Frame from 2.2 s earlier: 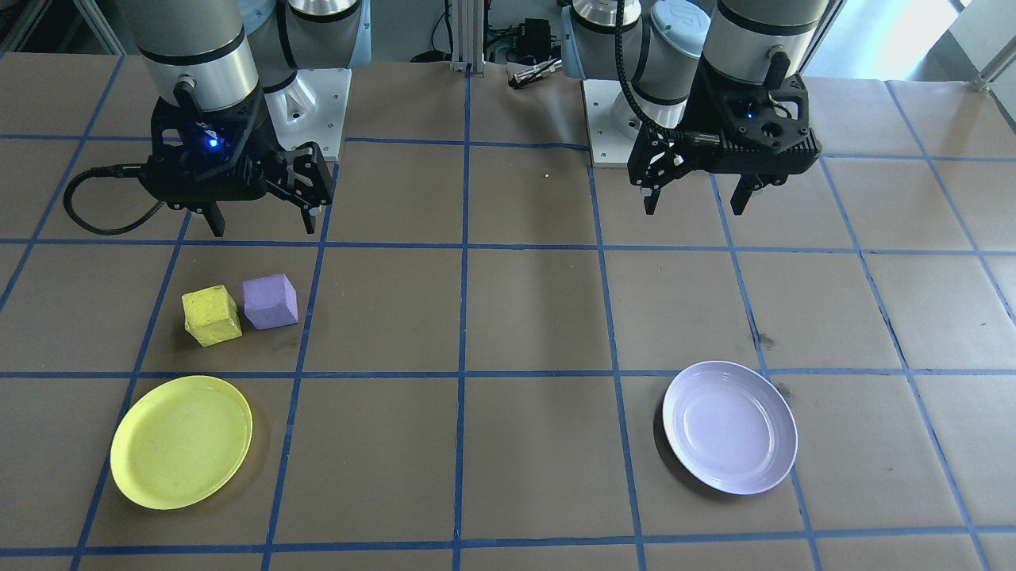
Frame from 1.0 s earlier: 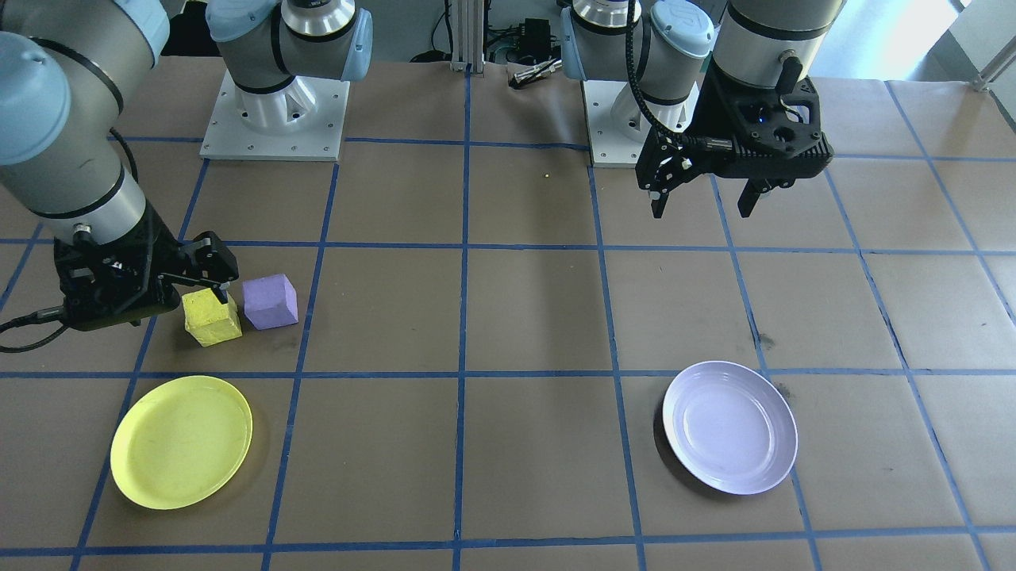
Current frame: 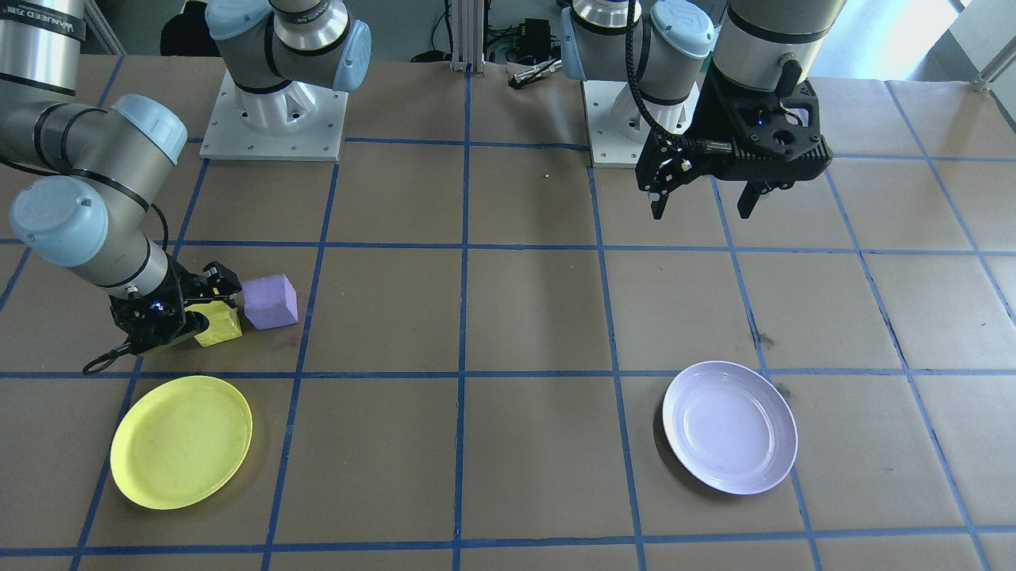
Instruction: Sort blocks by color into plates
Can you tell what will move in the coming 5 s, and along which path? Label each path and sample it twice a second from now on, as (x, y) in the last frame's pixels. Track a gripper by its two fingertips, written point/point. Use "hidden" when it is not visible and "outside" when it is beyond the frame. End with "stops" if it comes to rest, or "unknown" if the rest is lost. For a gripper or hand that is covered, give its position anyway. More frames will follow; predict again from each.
yellow block: (214, 320) (207, 322) (200, 325) (199, 356) (198, 387) (197, 409) stops
robot's right gripper: (230, 305)/(175, 329) (218, 318)/(206, 323) (204, 317)/(190, 321) (206, 356)/(188, 360) (213, 393)/(178, 402) (220, 392)/(167, 406) (224, 389)/(155, 407) (237, 357)/(170, 375) (281, 296)/(223, 313) (285, 293)/(228, 310) (288, 290)/(230, 308)

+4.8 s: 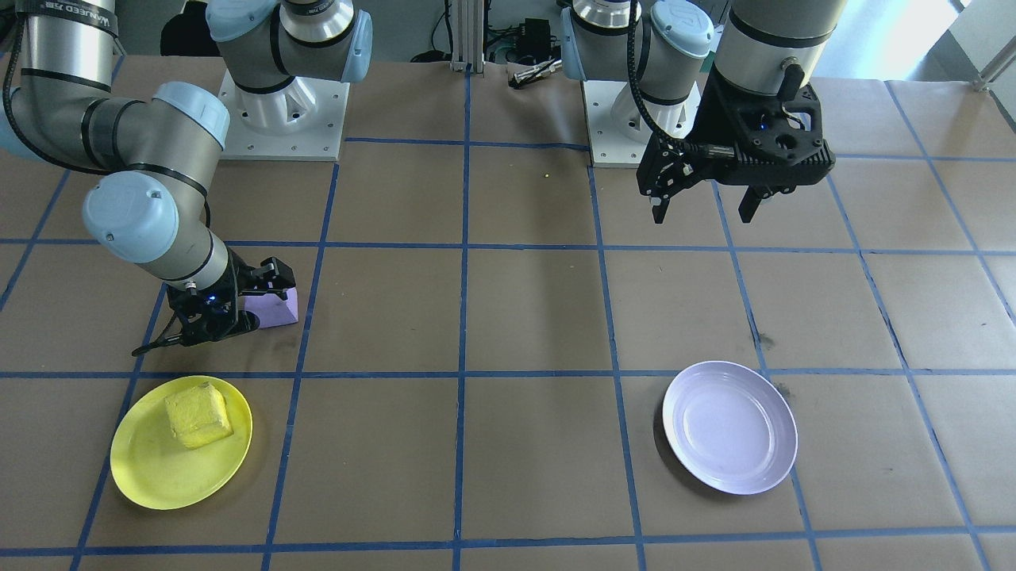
purple block: (270, 301) (272, 302) (282, 303) (300, 304) (402, 295) (501, 298) (537, 312) (544, 325) stops
robot's left gripper: (741, 217)/(660, 218) (742, 218)/(661, 219) (749, 219)/(668, 221) (759, 220)/(678, 221) (762, 219)/(681, 221) (780, 218)/(700, 222) (784, 216)/(704, 222) (788, 224)/(710, 235) (678, 261)/(607, 260) (613, 288)/(546, 277) (595, 308)/(533, 298)
robot's right gripper: (283, 295)/(225, 312) (290, 286)/(234, 303) (277, 294)/(267, 297) (293, 294)/(282, 296) (406, 283)/(393, 284) (529, 281)/(487, 289) (564, 291)/(509, 303) (519, 296)/(456, 309) (416, 263)/(340, 271) (327, 198)/(243, 199) (312, 162)/(227, 166)

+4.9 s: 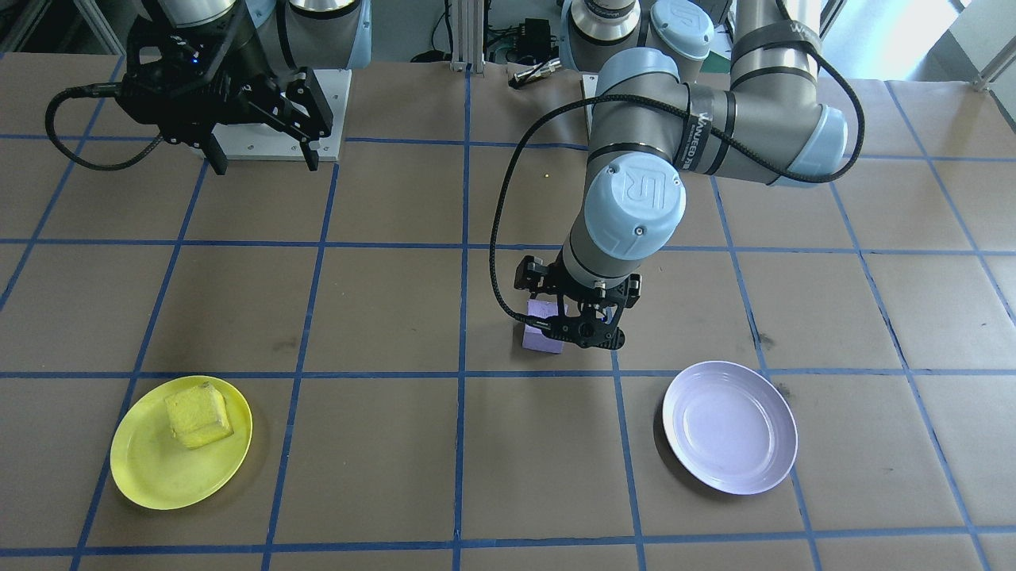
purple block: (544, 327) (544, 327) hidden hidden hidden (654, 365) (676, 379) (712, 403) (741, 424) (736, 436) (732, 448)
robot's left gripper: (597, 305)/(535, 294) (584, 309)/(526, 303) (567, 327)/(511, 320) (556, 334)/(534, 331) (548, 335)/(548, 335) (586, 343)/(586, 343) (715, 387)/(715, 387) (734, 421)/(730, 421) (780, 425)/(715, 418) (799, 403)/(728, 398) (802, 306)/(723, 310)
robot's right gripper: (313, 166)/(227, 169) (312, 157)/(227, 162) (311, 152)/(225, 157) (312, 146)/(227, 151) stops

